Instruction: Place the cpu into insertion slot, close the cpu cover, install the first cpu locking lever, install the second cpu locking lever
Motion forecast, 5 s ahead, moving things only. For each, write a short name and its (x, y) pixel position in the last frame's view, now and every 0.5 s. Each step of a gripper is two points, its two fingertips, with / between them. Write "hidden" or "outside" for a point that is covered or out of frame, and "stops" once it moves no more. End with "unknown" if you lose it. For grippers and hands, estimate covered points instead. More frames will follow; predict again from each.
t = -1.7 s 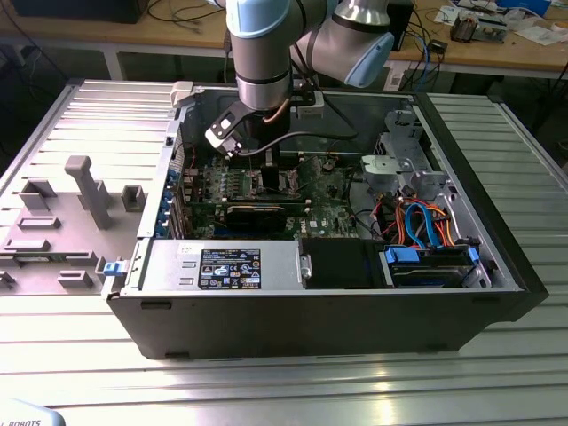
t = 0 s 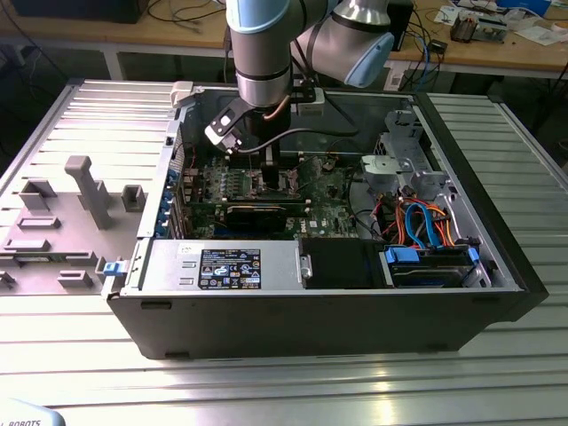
gripper: (272, 188)/(271, 172) (272, 180)/(272, 177) stops

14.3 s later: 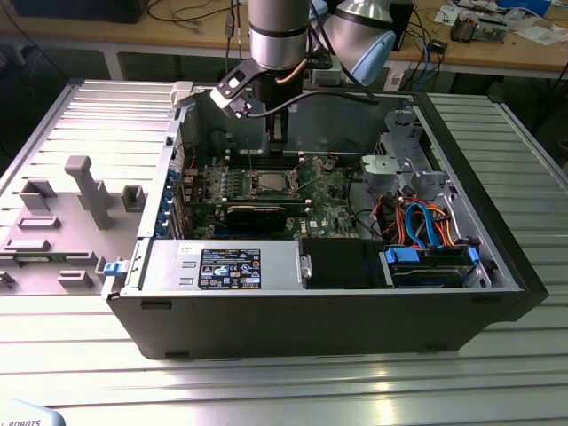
gripper: (276, 158)/(276, 157) (276, 158)/(276, 157) (277, 158)/(277, 157) (279, 158)/(279, 157) (280, 157)/(279, 157) (281, 156)/(281, 156) (284, 157)/(284, 156) (284, 157)/(284, 156) (284, 157)/(284, 156) (288, 157)/(288, 156) (290, 157)/(290, 156)

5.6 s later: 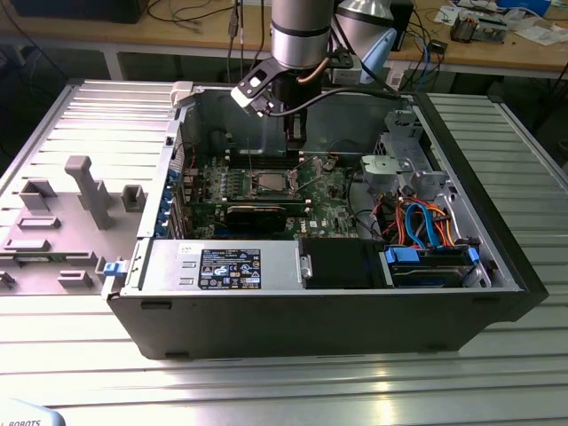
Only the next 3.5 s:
gripper: (292, 157)/(291, 157) (292, 157)/(292, 157) (292, 157)/(292, 157) (298, 157)/(298, 157) (306, 158)/(306, 157) (312, 159)/(312, 159) (318, 159)/(318, 158) (328, 159)/(328, 159)

